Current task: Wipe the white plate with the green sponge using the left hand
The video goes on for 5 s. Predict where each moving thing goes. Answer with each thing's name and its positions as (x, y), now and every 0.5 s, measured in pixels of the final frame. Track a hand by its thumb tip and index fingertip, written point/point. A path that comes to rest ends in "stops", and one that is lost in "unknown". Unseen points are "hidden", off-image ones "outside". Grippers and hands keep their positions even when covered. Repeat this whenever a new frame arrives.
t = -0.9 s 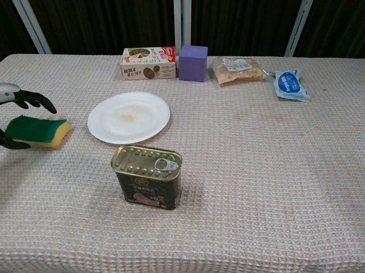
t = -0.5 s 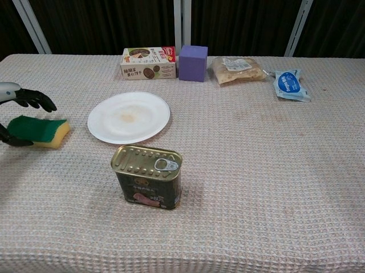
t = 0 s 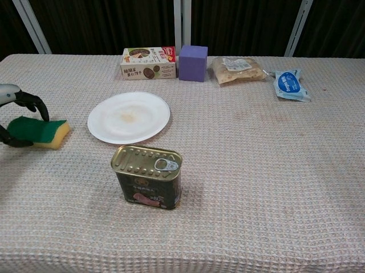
green and yellow sponge: (38, 133) (33, 131) (53, 109) (79, 98) (101, 102) (114, 102) (117, 99) (112, 93) (110, 101) (109, 101) (106, 83)
left robot hand: (33, 144)/(47, 121) (36, 139)/(43, 122) (58, 118)/(63, 103) (83, 106)/(89, 94) (103, 111)/(110, 100) (114, 111)/(123, 100) (118, 108)/(126, 98) (113, 103)/(121, 92) (111, 110)/(120, 100) (111, 111)/(120, 100) (111, 94)/(119, 79)

